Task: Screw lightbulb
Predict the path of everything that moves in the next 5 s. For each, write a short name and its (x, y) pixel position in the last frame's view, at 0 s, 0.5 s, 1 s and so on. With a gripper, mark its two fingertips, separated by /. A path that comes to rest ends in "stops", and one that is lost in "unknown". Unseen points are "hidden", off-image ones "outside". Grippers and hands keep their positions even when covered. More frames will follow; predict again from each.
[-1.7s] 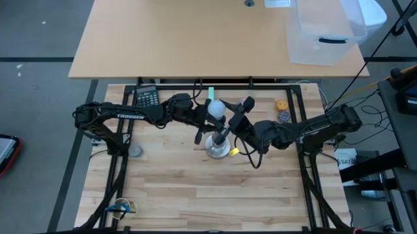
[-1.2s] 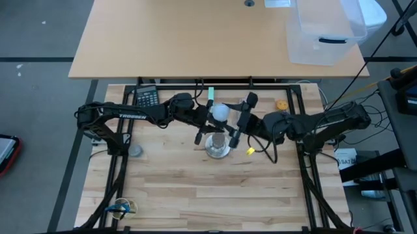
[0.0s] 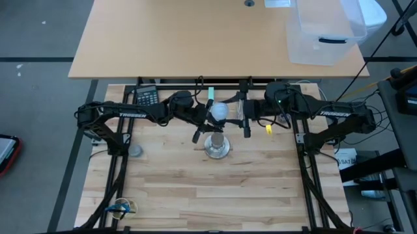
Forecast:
white lightbulb: (219, 112) (216, 117) (212, 123) (207, 128) (205, 127) (204, 126) (204, 125) (208, 121) (216, 114) (220, 105) (222, 105)
silver lamp base with black socket: (217, 137) (215, 141) (211, 146) (209, 150) (208, 151) (207, 150) (207, 150) (210, 148) (214, 144) (220, 136) (221, 133)
robot's left gripper: (222, 132)/(221, 135) (221, 136)/(219, 139) (215, 144)/(213, 146) (210, 149)/(207, 151) (210, 148)/(207, 150) (210, 147)/(207, 150) (211, 146)/(208, 149) (213, 144)/(210, 147) (221, 133)/(220, 136) (226, 122)/(226, 125) (226, 120)/(226, 123)
robot's right gripper: (220, 116)/(219, 102) (220, 120)/(217, 106) (213, 127)/(209, 113) (208, 132)/(202, 119) (207, 130)/(201, 116) (206, 128)/(201, 114) (204, 127)/(199, 109) (210, 133)/(206, 110) (217, 123)/(221, 100) (210, 117)/(218, 97) (215, 108)/(227, 90)

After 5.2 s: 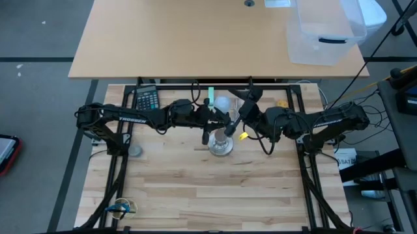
white lightbulb: (222, 105) (222, 105) (220, 106) (218, 109) (219, 114) (219, 115) (222, 114) (220, 116) (215, 118) (211, 116) (210, 114)
silver lamp base with black socket: (221, 133) (221, 133) (220, 133) (220, 134) (220, 136) (220, 136) (219, 137) (217, 139) stops
robot's left gripper: (226, 120)/(226, 123) (226, 120)/(226, 123) (226, 120)/(226, 123) (226, 122)/(226, 126) (225, 129)/(224, 133) (224, 132)/(223, 135) (224, 132)/(223, 135) (223, 135)/(221, 138) (221, 137)/(219, 140) stops
robot's right gripper: (215, 106)/(228, 90) (210, 109)/(223, 94) (210, 108)/(220, 97) (210, 111)/(218, 100) (212, 120)/(217, 107) (214, 120)/(214, 106) (220, 121)/(215, 108) (218, 122)/(211, 110) (213, 124)/(206, 112) (210, 122)/(202, 109) (208, 121)/(199, 102)

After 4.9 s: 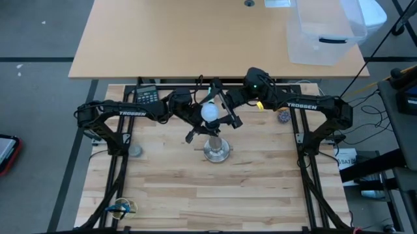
white lightbulb: (210, 114) (212, 114) (214, 114) (218, 110) (220, 108) (220, 107) (221, 108) (222, 108) (222, 109) (219, 111) (216, 112)
robot's left gripper: (219, 136)/(217, 139) (219, 135)/(217, 138) (221, 132)/(220, 135) (224, 127)/(223, 130) (225, 125)/(225, 128) (226, 122)/(225, 125) (226, 123)/(226, 127) (226, 123)/(226, 126) (226, 123)/(226, 126) (226, 127)/(225, 130) (223, 130)/(222, 133)
robot's right gripper: (208, 120)/(199, 103) (210, 117)/(199, 97) (208, 106)/(206, 81) (210, 132)/(211, 108) (208, 154)/(217, 133) (214, 147)/(231, 132) (213, 122)/(232, 111) (214, 107)/(233, 99) (215, 104)/(229, 98) (212, 106)/(225, 99) (208, 111)/(219, 101)

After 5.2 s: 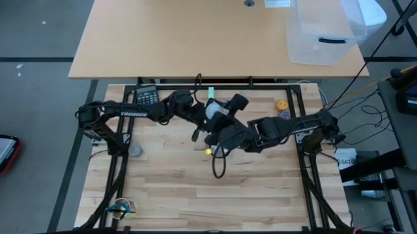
white lightbulb: (214, 112) (214, 114) (211, 113) (210, 110) (209, 112) (207, 115) (203, 118) (201, 118) (205, 114) (213, 104) (218, 97)
silver lamp base with black socket: (215, 136) (213, 138) (211, 138) (210, 137) (208, 138) (205, 140) (204, 142) (203, 143) (205, 142) (213, 133) (217, 126)
robot's left gripper: (222, 130)/(221, 133) (220, 134)/(218, 137) (216, 135)/(214, 137) (213, 132)/(211, 135) (212, 134)/(210, 136) (208, 138)/(205, 140) (206, 140)/(203, 142) (207, 139)/(204, 141) (211, 135)/(209, 138) (221, 122)/(220, 125) (224, 112)/(224, 115)
robot's right gripper: (207, 113)/(215, 100) (206, 117)/(209, 102) (205, 118)/(204, 104) (207, 117)/(202, 103) (208, 118)/(202, 104) (201, 124)/(193, 111) (201, 129)/(191, 117) (197, 129)/(187, 114) (196, 131)/(186, 112) (202, 116)/(201, 93) (208, 127)/(214, 106)

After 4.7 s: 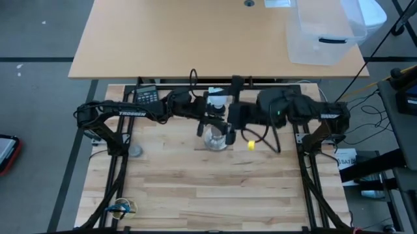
robot's right gripper: (203, 117)/(205, 94) (206, 148)/(211, 127) (184, 183)/(180, 161) (204, 123)/(201, 98) (261, 94)/(261, 70) (270, 102)/(274, 80) (252, 95)/(260, 81) (231, 99)/(238, 85) (221, 104)/(228, 89) (210, 100)/(218, 85) (210, 98)/(216, 87)

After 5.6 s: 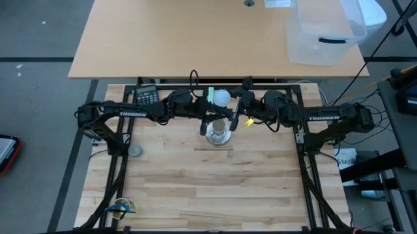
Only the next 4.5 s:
white lightbulb: (222, 99) (223, 96) (224, 93) (224, 92) (224, 92) (224, 93) (223, 96) (222, 105) (221, 122) (220, 140)
robot's left gripper: (224, 115)/(224, 118) (223, 116)/(222, 119) (223, 116)/(222, 119) (223, 116)/(222, 119) (224, 110)/(223, 122) (215, 101)/(214, 114) (210, 94)/(209, 109) (210, 102)/(207, 117) (211, 118)/(206, 132) (209, 139)/(202, 153)
robot's right gripper: (213, 103)/(218, 91) (215, 100)/(219, 88) (215, 96)/(218, 87) (215, 96)/(218, 88) (215, 96)/(218, 88) (215, 97)/(218, 88) (215, 99)/(217, 91) (214, 108)/(215, 99) (214, 128)/(214, 118) (216, 147)/(215, 138)

